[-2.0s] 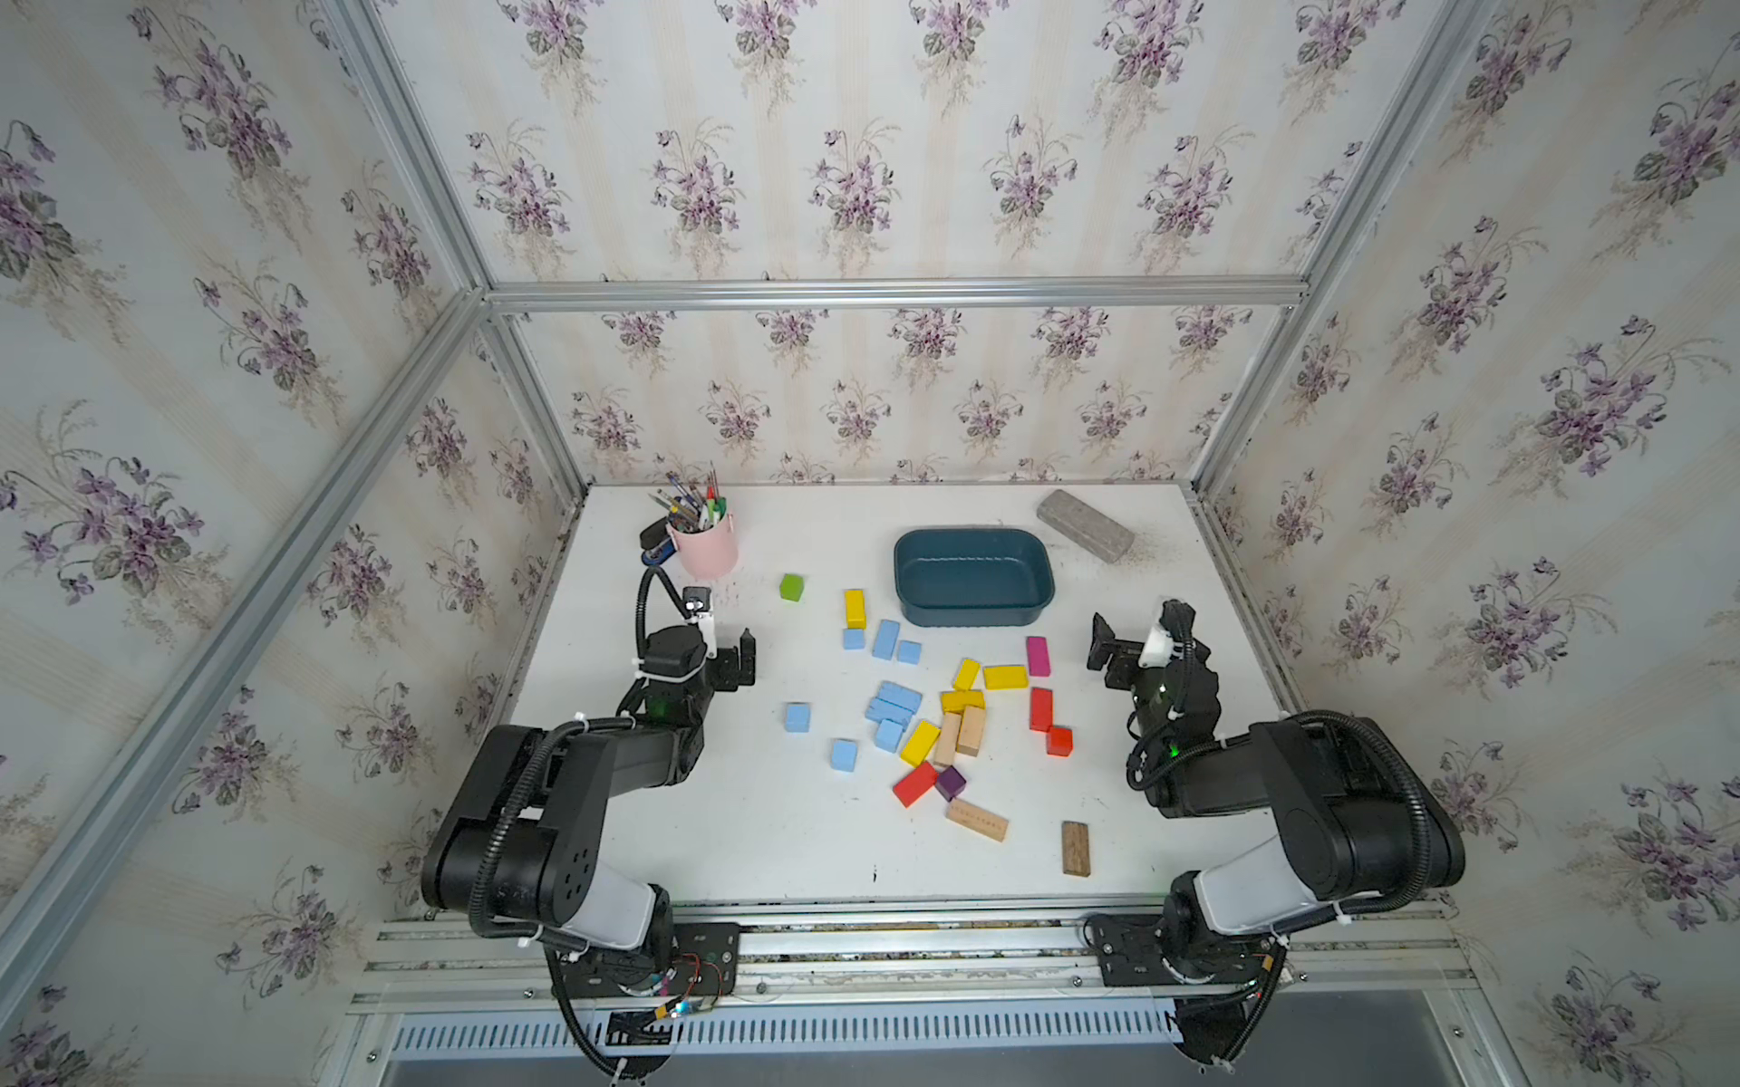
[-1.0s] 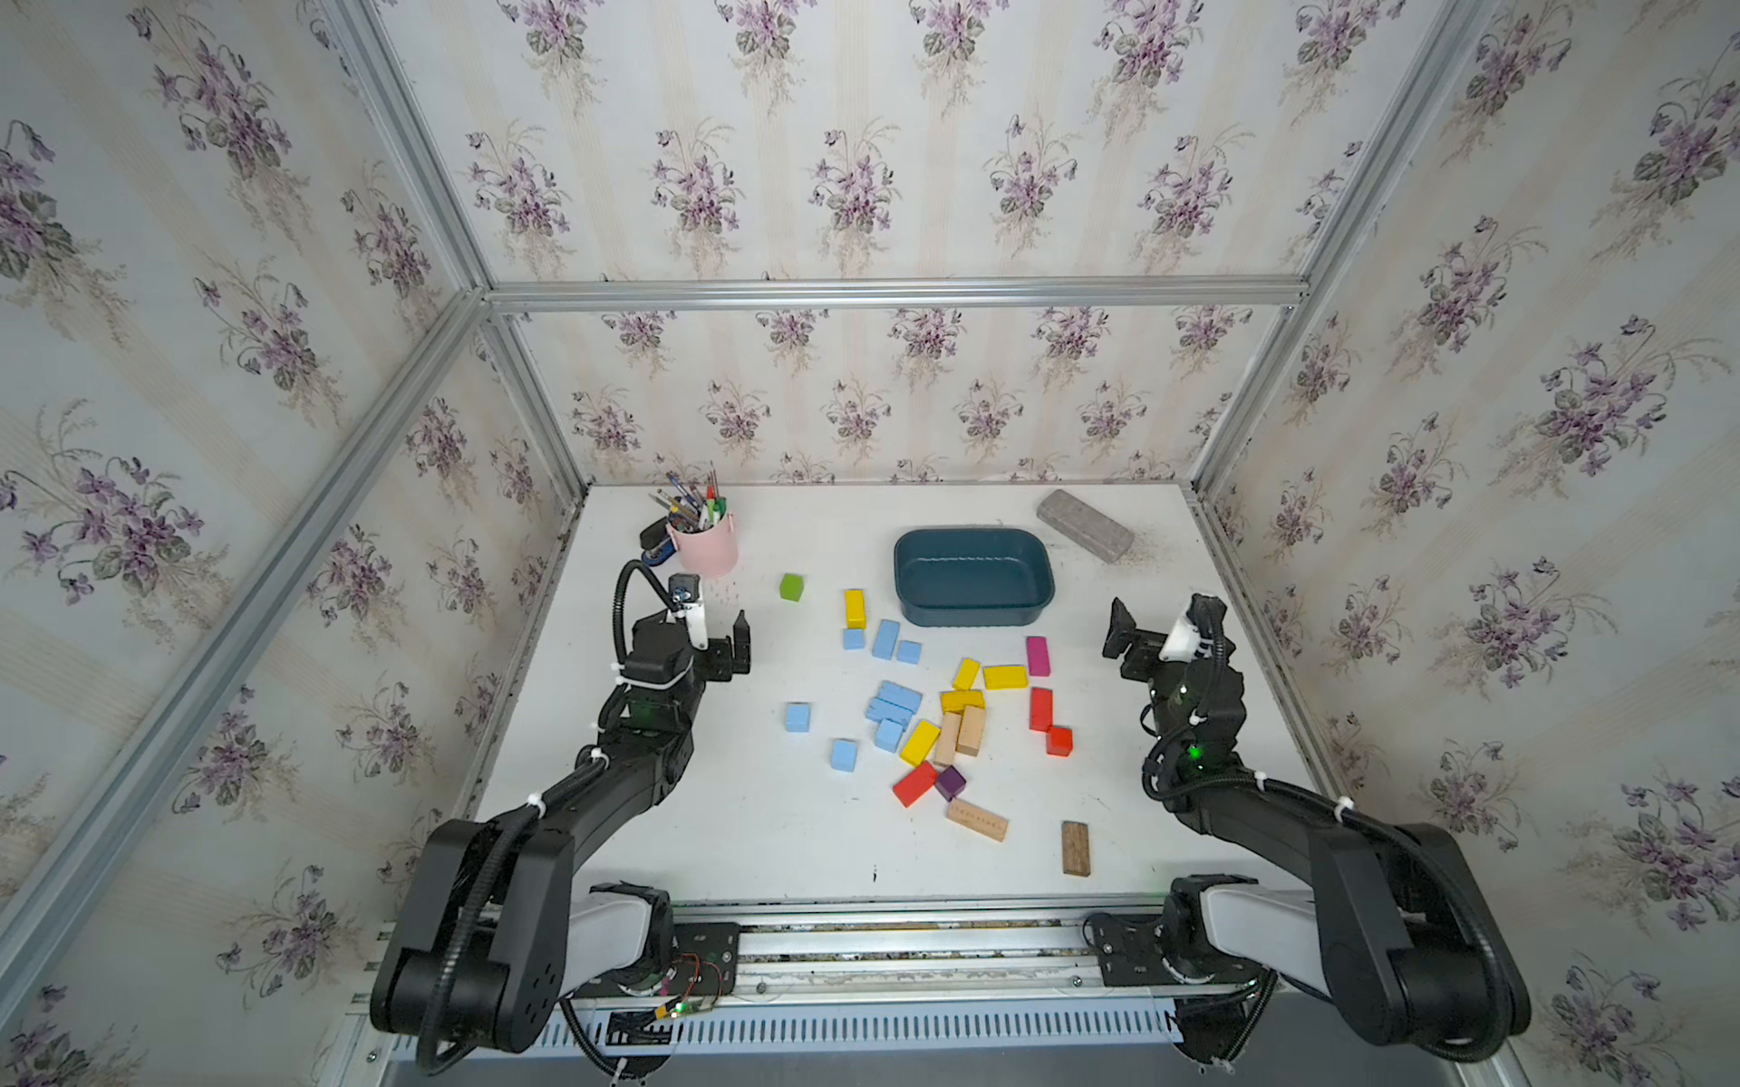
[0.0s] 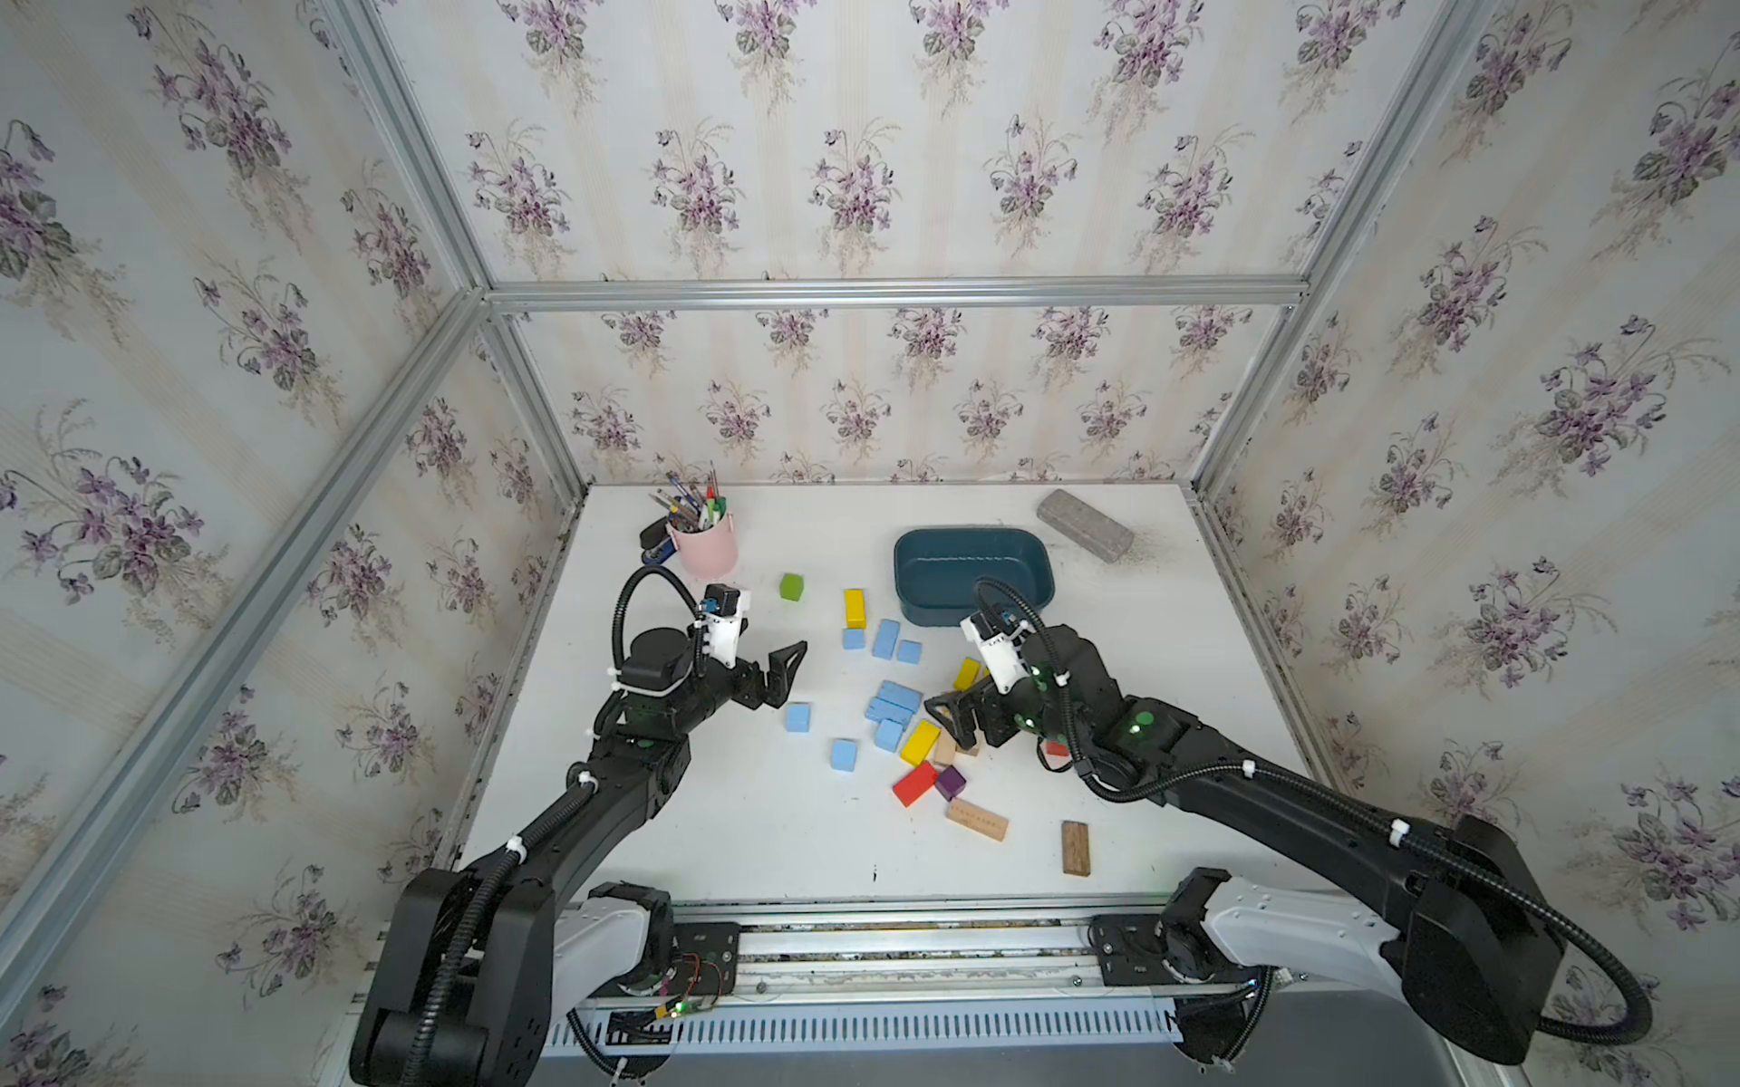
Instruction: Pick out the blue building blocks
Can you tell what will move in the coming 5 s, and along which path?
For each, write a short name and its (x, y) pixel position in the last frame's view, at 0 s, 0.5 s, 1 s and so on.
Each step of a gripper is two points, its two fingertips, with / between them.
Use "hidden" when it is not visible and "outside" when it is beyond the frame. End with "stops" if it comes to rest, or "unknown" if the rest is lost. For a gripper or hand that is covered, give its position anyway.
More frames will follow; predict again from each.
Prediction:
robot's left gripper: (749, 624)/(805, 648) (759, 630)/(813, 663) (769, 627)/(820, 663) (776, 628)/(823, 667) (769, 606)/(821, 631) (780, 655)/(825, 694) (785, 678)/(825, 730) (763, 704)/(810, 752) stops
robot's right gripper: (931, 702)/(986, 666) (887, 759)/(920, 715) (874, 754)/(894, 724) (876, 747)/(889, 728) (883, 740)/(886, 735) (873, 739)/(895, 708) (881, 744)/(897, 721) (883, 742)/(892, 728) (878, 746)/(891, 727) (874, 739)/(884, 726) (871, 673)/(884, 662)

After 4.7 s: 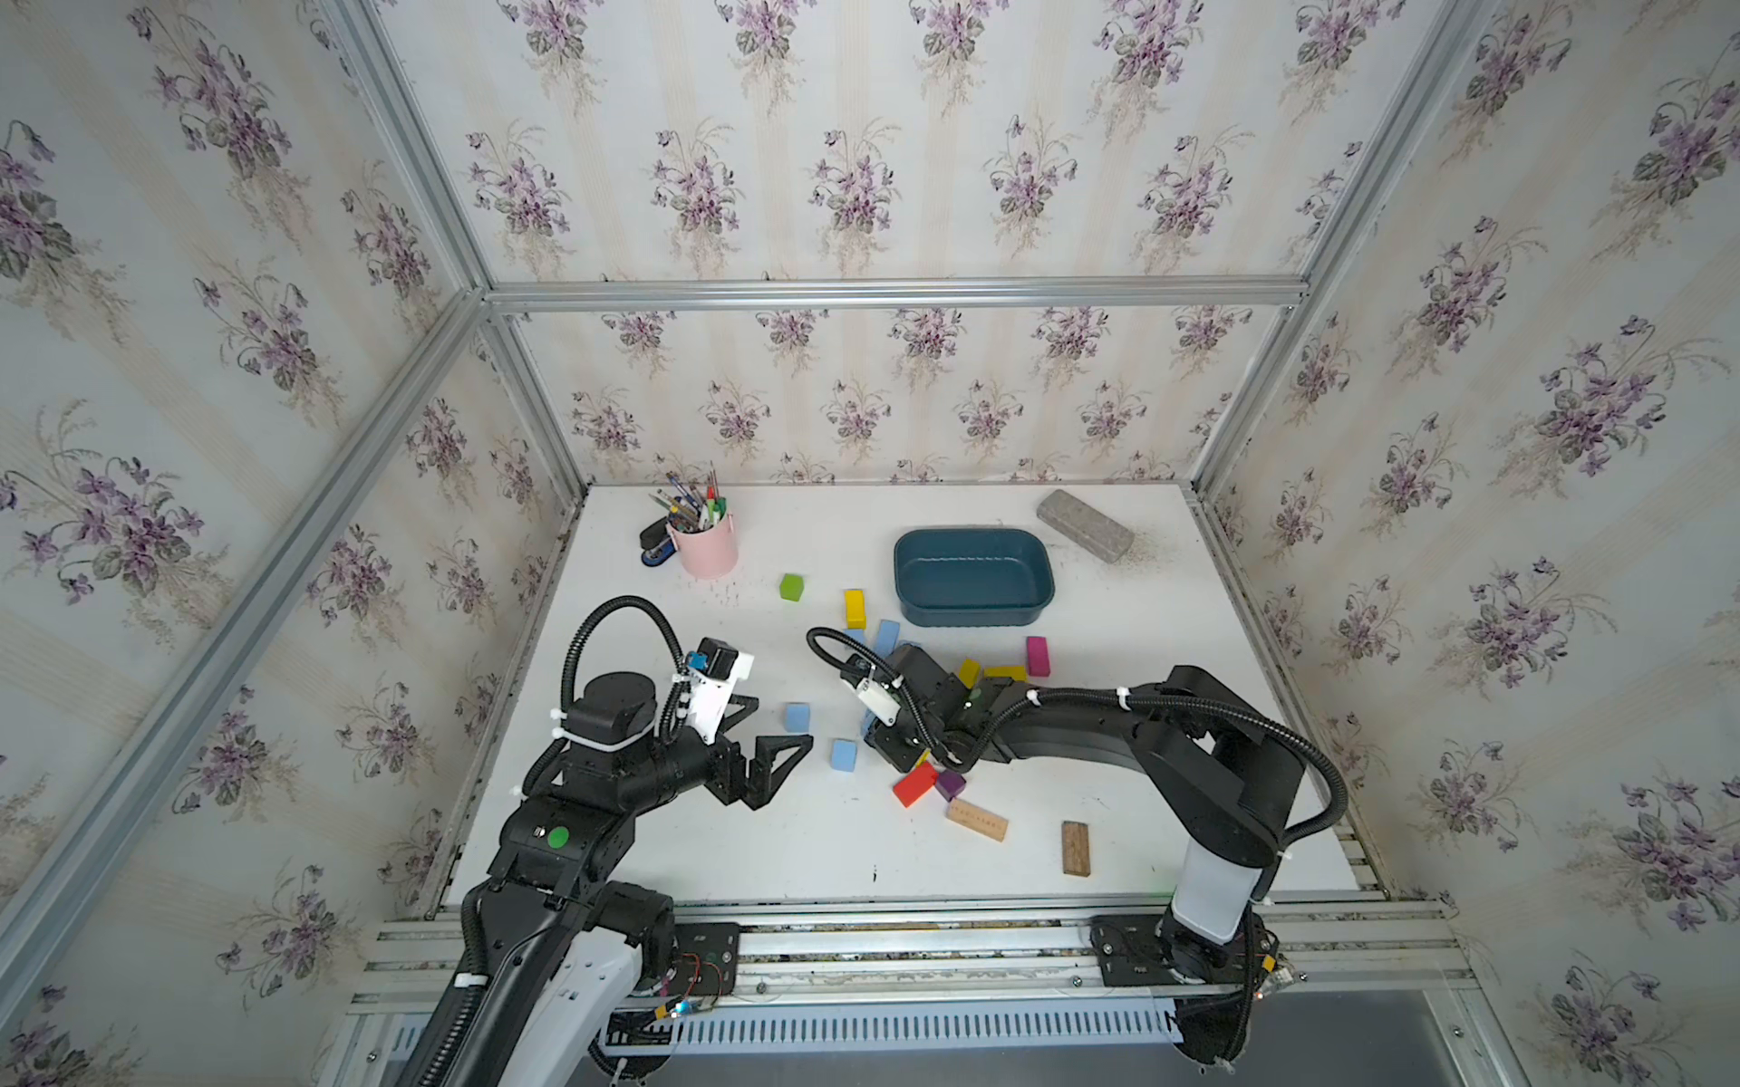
robot's left gripper: (760, 704)/(811, 741) (760, 703)/(810, 740) (759, 703)/(810, 740) (760, 704)/(811, 740) (762, 705)/(813, 742) (763, 706)/(814, 742) (742, 690)/(801, 707) (736, 707)/(800, 698) (743, 713)/(814, 713) stops
robot's right gripper: (872, 735)/(882, 722) (889, 622)/(903, 614) (916, 565)/(931, 564) (911, 566)/(926, 566) (896, 564)/(931, 564) (916, 553)/(962, 555) (949, 623)/(1004, 608) (951, 665)/(999, 637) (922, 703)/(959, 655) (911, 741)/(942, 679) (917, 736)/(950, 673)

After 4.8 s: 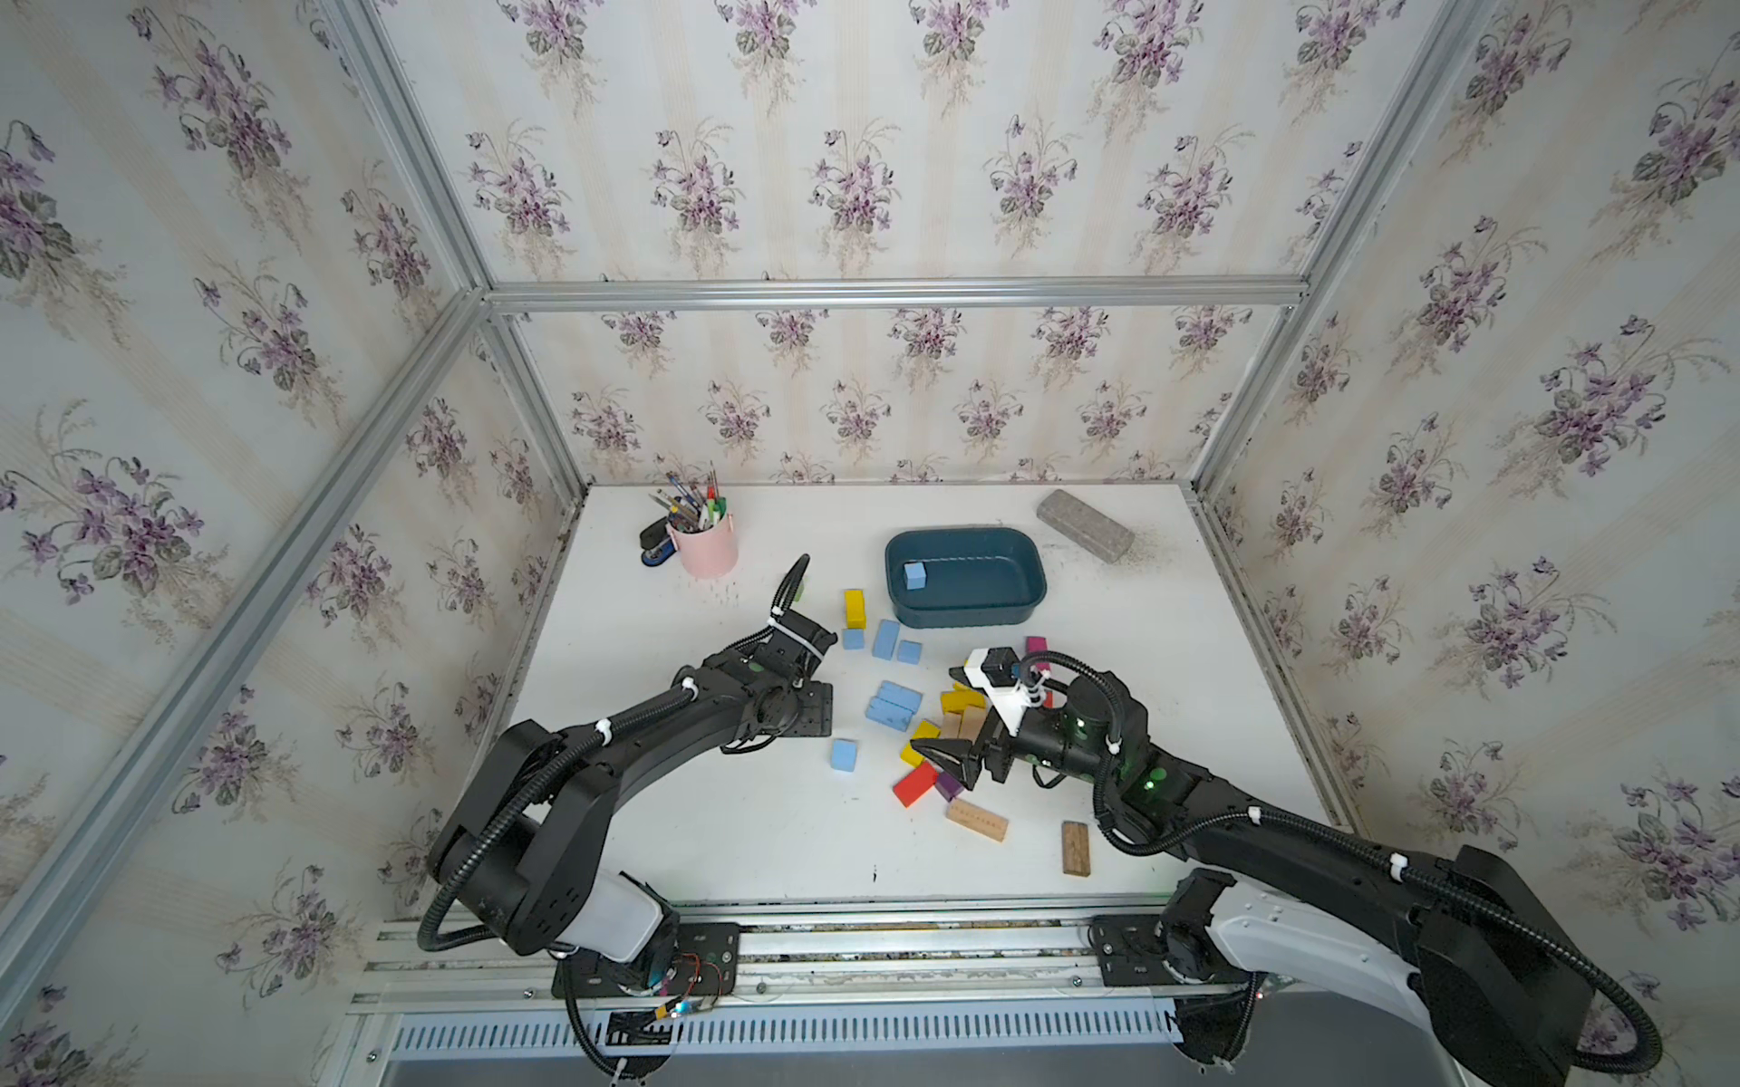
robot's left gripper: (766, 716)/(820, 716) (776, 719)/(811, 718) (788, 713)/(806, 712) (843, 606)/(863, 604) (935, 558)/(955, 557) (948, 555)/(967, 554) (940, 561)/(960, 560) (925, 556)/(962, 555) (911, 548)/(965, 555) (840, 634)/(912, 649) (813, 703)/(883, 721)
robot's right gripper: (916, 738)/(949, 675) (915, 736)/(949, 674) (917, 732)/(954, 671) (937, 697)/(990, 650) (977, 663)/(1044, 638) (1004, 654)/(1073, 641) (1008, 651)/(1078, 641) (1006, 651)/(1075, 640) (1001, 653)/(1069, 641) (995, 657)/(1061, 642) (949, 696)/(997, 654)

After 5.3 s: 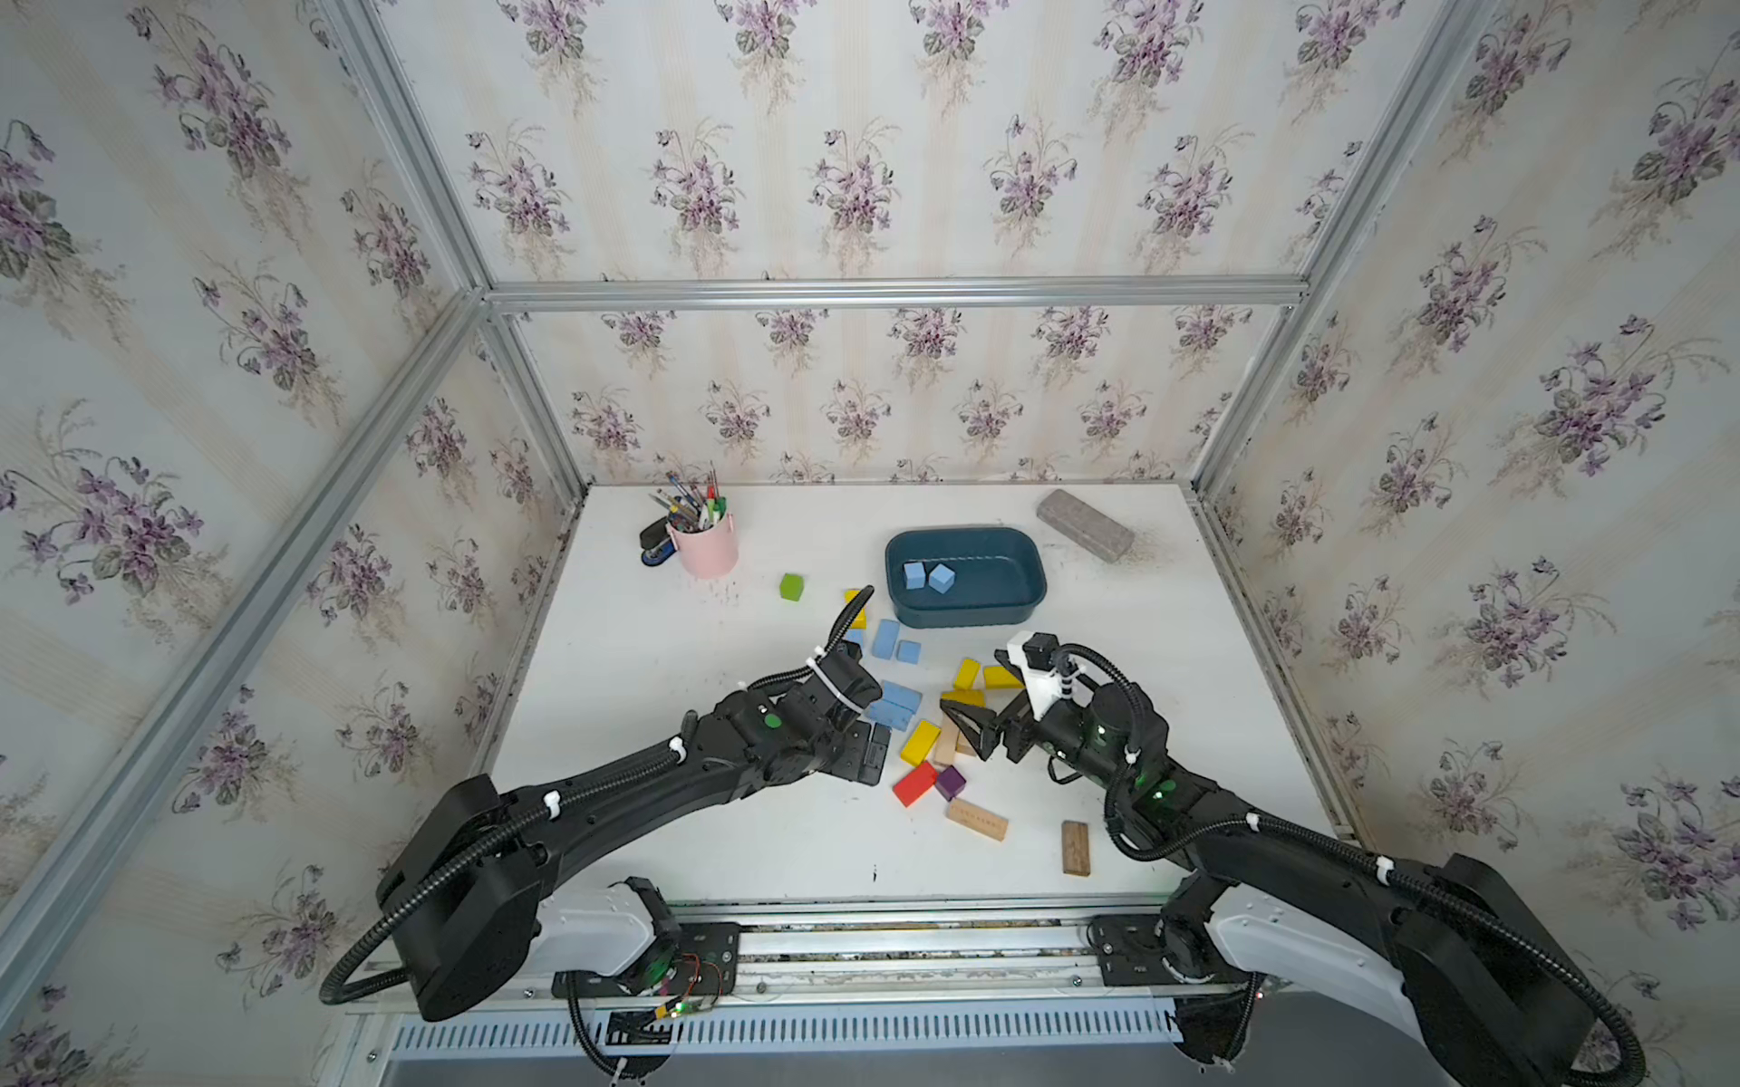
robot's left gripper: (810, 729)/(878, 749) (811, 747)/(868, 766) (822, 757)/(859, 767) (835, 753)/(853, 757) (854, 695)/(875, 699) (924, 589)/(945, 593) (985, 564)/(1004, 569) (979, 565)/(997, 569) (952, 569)/(970, 572) (941, 561)/(959, 563) (974, 556)/(992, 558)
robot's right gripper: (947, 699)/(994, 655) (933, 724)/(973, 667) (916, 744)/(949, 679) (914, 744)/(948, 679) (929, 730)/(971, 670) (950, 694)/(1007, 650) (983, 662)/(1044, 637) (1017, 649)/(1081, 639) stops

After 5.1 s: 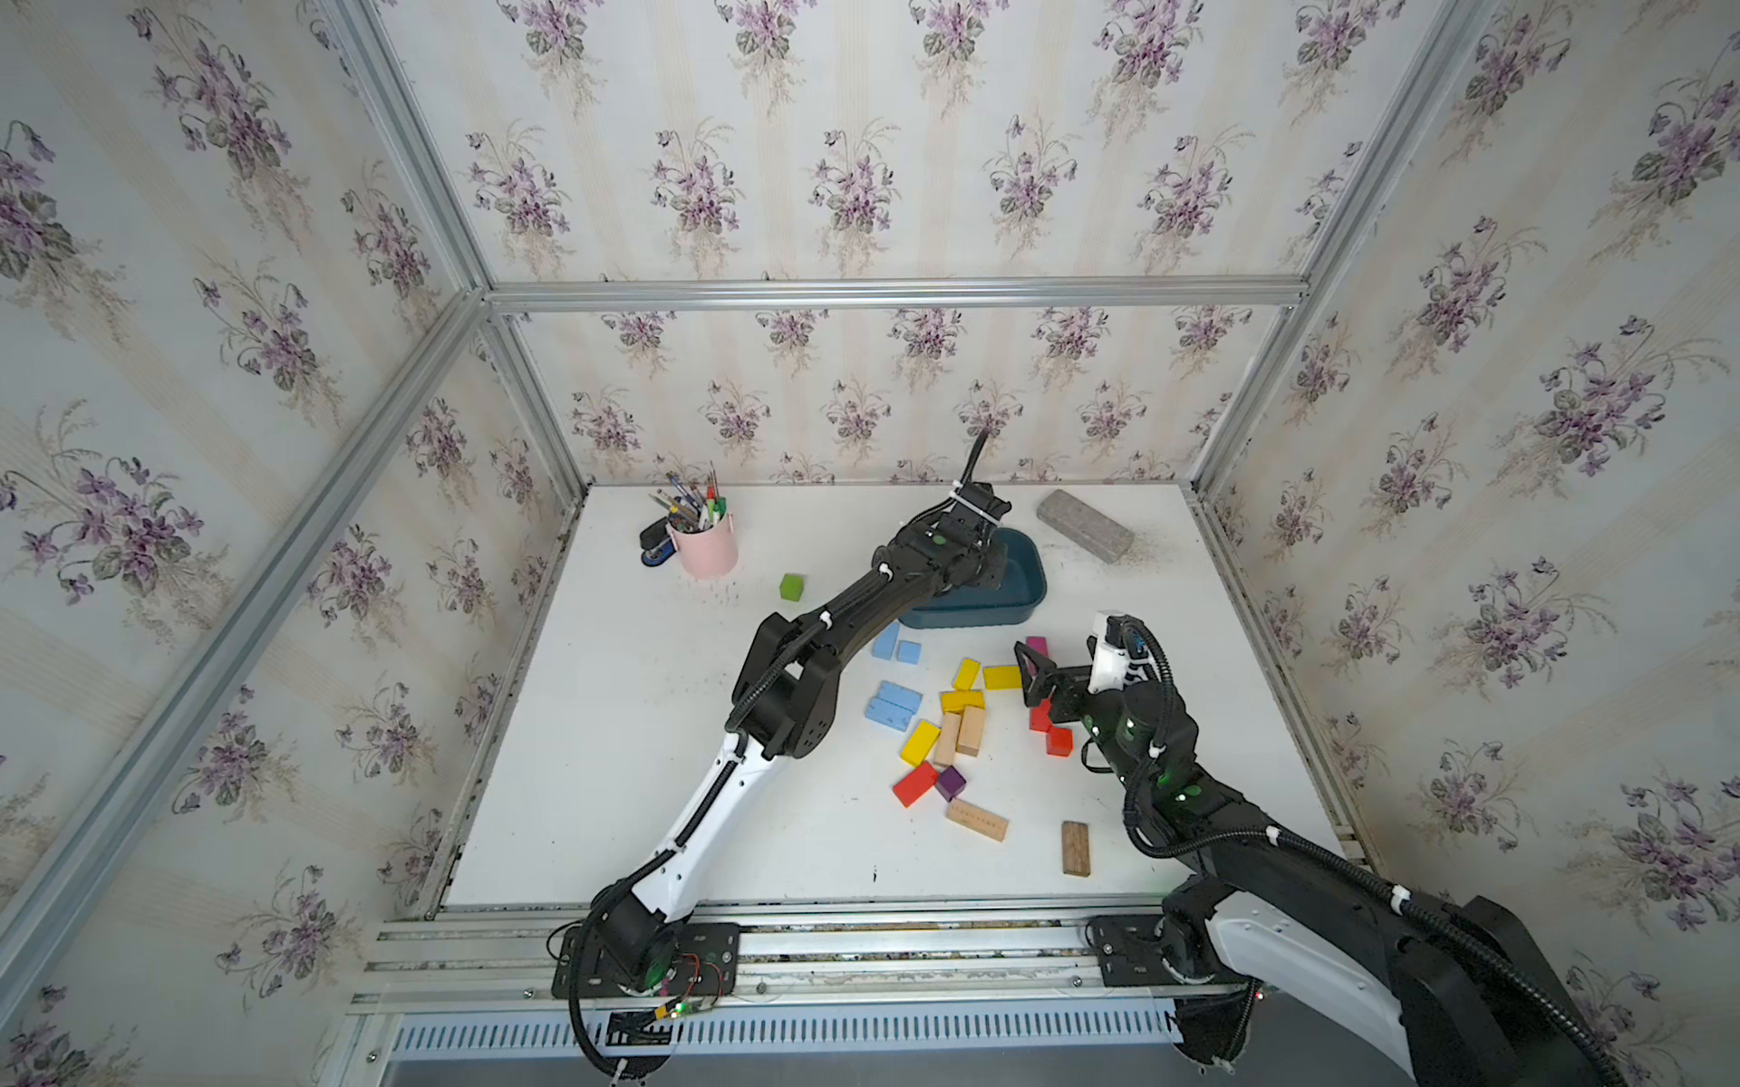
robot's left gripper: (975, 560)/(993, 563) (958, 573)/(976, 576) (940, 560)/(977, 564) (940, 521)/(988, 527) (866, 591)/(932, 609) (843, 655)/(907, 682) (857, 685)/(916, 716) (856, 701)/(908, 727) stops
robot's right gripper: (1024, 644)/(1088, 640) (1023, 645)/(1086, 640) (1021, 644)/(1084, 638) (1013, 647)/(1075, 639) (998, 652)/(1057, 639) (984, 661)/(1038, 641) (968, 675)/(1015, 644) (963, 682)/(1007, 648) stops

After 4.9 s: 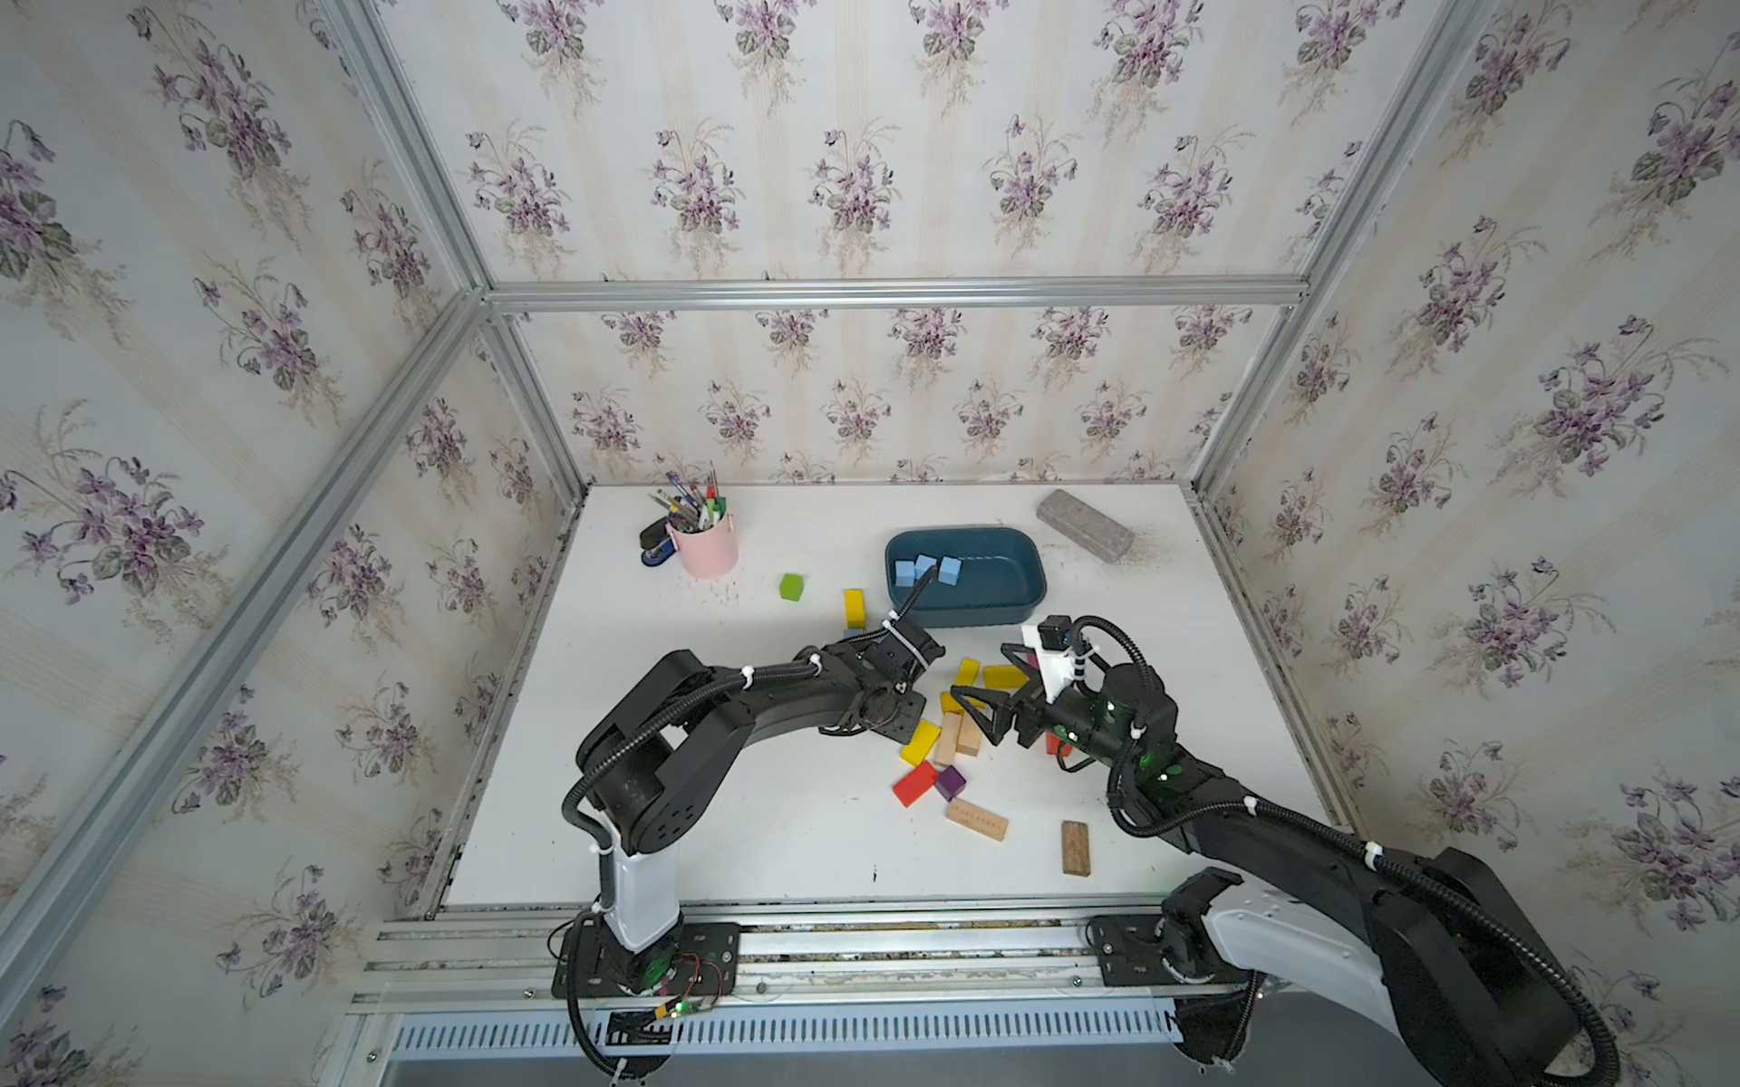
robot's left gripper: (871, 705)/(907, 721) (863, 709)/(901, 725) (855, 714)/(901, 733) (859, 716)/(894, 730) (875, 676)/(914, 690) (931, 589)/(971, 600) (957, 572)/(995, 578) (916, 589)/(953, 592) (903, 586)/(959, 589) (881, 570)/(948, 576) (787, 631)/(859, 649)
robot's right gripper: (958, 686)/(1001, 649) (958, 686)/(1001, 649) (959, 684)/(1003, 648) (959, 684)/(1003, 648) (963, 678)/(1010, 644) (967, 674)/(1016, 641) (1005, 651)/(1068, 636) (1009, 648)/(1073, 639) (1005, 650)/(1068, 640) (998, 654)/(1059, 643) (985, 633)/(1045, 628)

